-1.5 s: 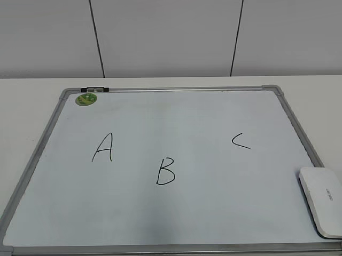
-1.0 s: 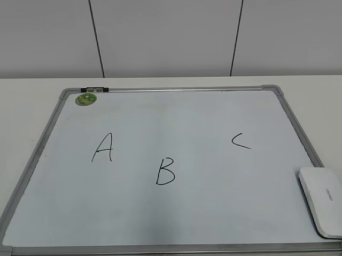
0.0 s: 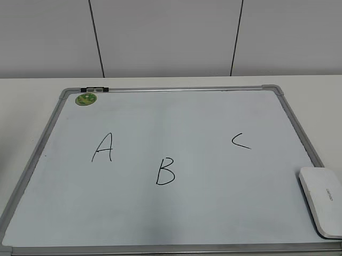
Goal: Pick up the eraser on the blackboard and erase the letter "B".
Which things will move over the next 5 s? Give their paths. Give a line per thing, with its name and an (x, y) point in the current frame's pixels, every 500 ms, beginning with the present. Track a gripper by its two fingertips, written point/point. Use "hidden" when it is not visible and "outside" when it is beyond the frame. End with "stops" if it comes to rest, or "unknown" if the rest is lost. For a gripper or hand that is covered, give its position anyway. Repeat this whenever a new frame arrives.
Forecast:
robot's left gripper: outside outside/(3, 117) (19, 129)/(32, 130) (33, 146)/(45, 146) (38, 154)/(49, 154) (46, 154)/(47, 154) stops
robot's right gripper: outside outside outside outside outside outside outside outside (335, 182)/outside (317, 194)/outside (306, 198)/outside

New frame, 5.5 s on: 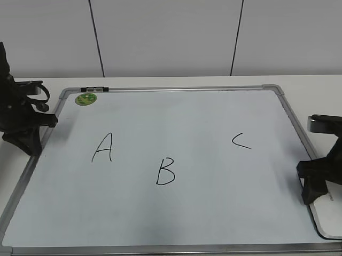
white board eraser: (326, 202) (326, 203) (285, 166) (228, 145) (198, 155) (190, 166) (176, 176) (163, 186) (161, 187) (167, 182) (186, 164)
robot's right gripper: (307, 203)/(341, 205) (310, 205)/(340, 206) (265, 165)/(292, 165) (211, 148)/(234, 141) (179, 162)/(201, 153) (179, 169)/(200, 159) (166, 177)/(188, 165) (145, 196)/(167, 180) (147, 194)/(169, 178) (152, 188)/(174, 173) (174, 170)/(196, 159)

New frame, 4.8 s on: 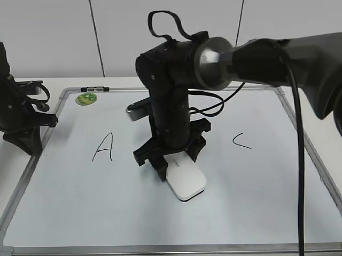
white board eraser: (178, 172) (203, 148) (260, 101) (295, 117) (298, 123) (302, 129) (300, 134) (298, 139) (296, 142) stops
robot's left gripper: (46, 155)/(48, 155) (46, 155)/(48, 155) (45, 155)/(48, 155) (45, 155)/(48, 155) (45, 155)/(48, 155) (45, 156)/(48, 155) (45, 156)/(48, 155) (44, 156)/(48, 155) (40, 150)/(52, 150) (15, 121)/(48, 120) outside/(13, 108)
robot's right gripper: (166, 177)/(187, 164) (187, 157)/(209, 147) (236, 104)/(260, 99) (278, 119)/(304, 117) (289, 124)/(314, 124) (286, 132)/(311, 132) (284, 134)/(308, 135) (281, 143)/(305, 143) (278, 130)/(308, 130) (286, 103)/(316, 105) (307, 101)/(340, 105)

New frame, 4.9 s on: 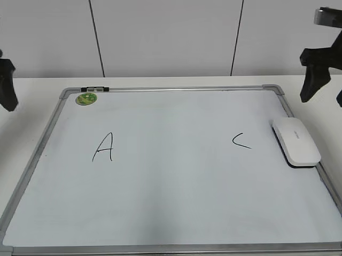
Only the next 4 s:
robot's left gripper: outside/(26, 107) outside outside stops
robot's right gripper: (304, 100)/(335, 104) (314, 137)/outside outside outside stops

